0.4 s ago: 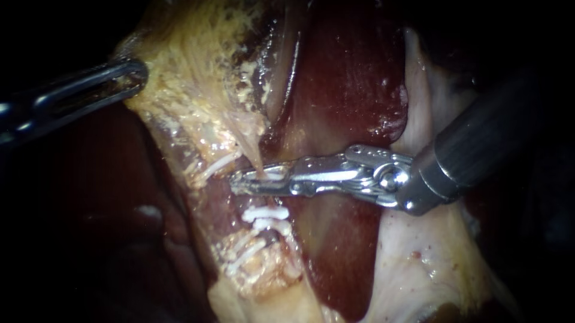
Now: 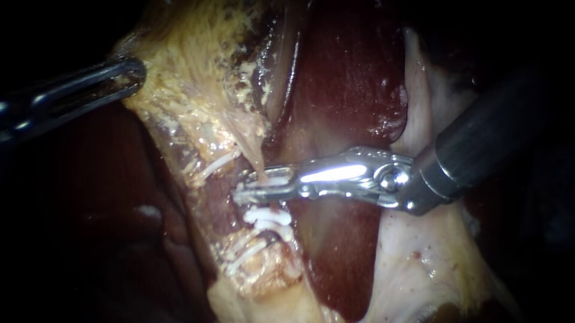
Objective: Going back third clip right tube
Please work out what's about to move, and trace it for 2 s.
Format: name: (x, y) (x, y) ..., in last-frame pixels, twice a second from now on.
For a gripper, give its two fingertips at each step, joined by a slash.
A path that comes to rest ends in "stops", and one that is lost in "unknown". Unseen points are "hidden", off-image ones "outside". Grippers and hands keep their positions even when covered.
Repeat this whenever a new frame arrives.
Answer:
white surgical clip: (260, 185) (255, 184) (255, 184) (268, 183) (280, 182)
yellowish gallbladder tissue: (210, 79) (211, 79) (211, 79) (230, 82) (250, 85)
left gripper: (144, 67)/(142, 81) (144, 68)/(142, 82) (145, 69)/(143, 83) (183, 78)/(181, 91) (221, 86)/(219, 100)
right gripper: (239, 179)/(235, 195) (254, 179)/(251, 221) (295, 175)/(301, 229) (313, 162)/(319, 219) (331, 148)/(337, 209)

